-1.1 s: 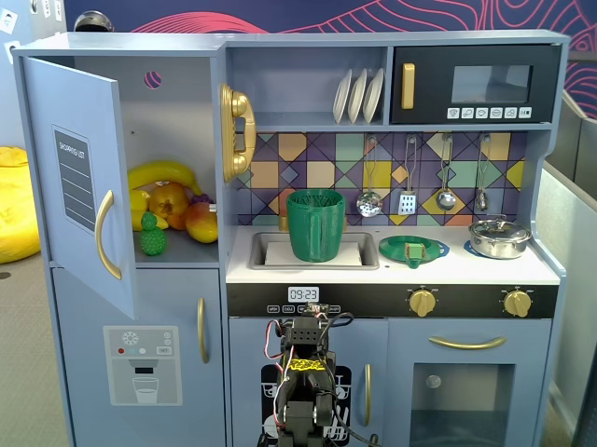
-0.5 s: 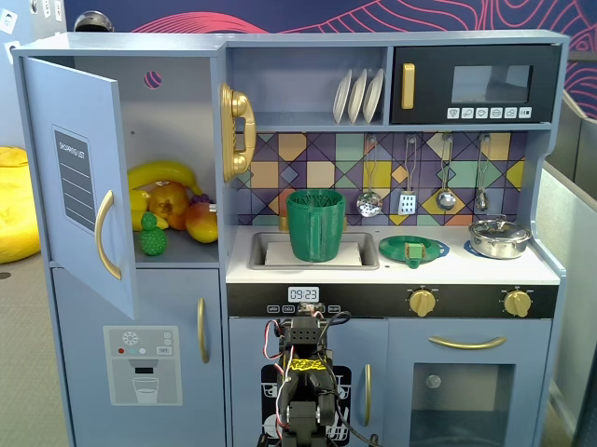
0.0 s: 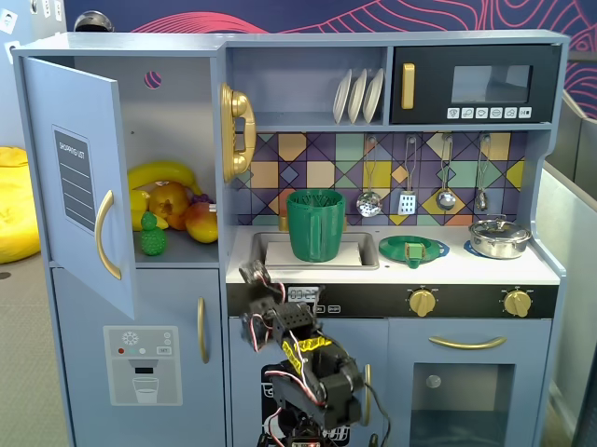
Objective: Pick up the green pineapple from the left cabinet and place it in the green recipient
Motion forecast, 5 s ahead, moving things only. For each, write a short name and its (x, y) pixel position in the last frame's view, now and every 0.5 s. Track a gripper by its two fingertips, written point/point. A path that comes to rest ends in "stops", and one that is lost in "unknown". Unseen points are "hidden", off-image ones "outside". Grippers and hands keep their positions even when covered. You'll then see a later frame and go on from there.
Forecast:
green toy pineapple: (152, 236) (152, 236) (152, 236) (152, 236) (152, 235) (152, 234) (156, 229) (164, 228) (193, 227) (222, 227) (267, 213)
gripper: (252, 332)/(253, 332) (211, 257)/(215, 255) (183, 234)/(206, 227) (168, 224)/(196, 215) (159, 226)/(185, 215) (157, 222)/(182, 212) (158, 215)/(178, 208) (158, 215)/(171, 210) (145, 202)/(159, 194) (210, 209)/(223, 200) (280, 208)/(295, 202)

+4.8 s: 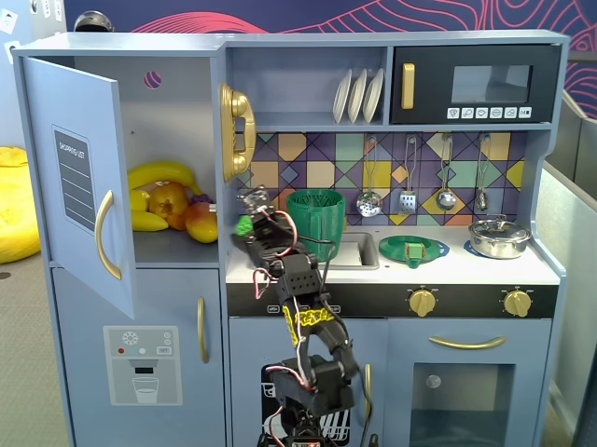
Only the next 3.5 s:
green toy pineapple: (245, 227) (300, 192) (327, 174) hidden hidden hidden hidden hidden
gripper: (249, 209)/(263, 202) (309, 194)/(324, 191) (321, 156)/(336, 155) (330, 164)/(344, 163) (336, 169)/(361, 166) (325, 172)/(349, 170) (327, 317)/(344, 319) (316, 384)/(320, 384)

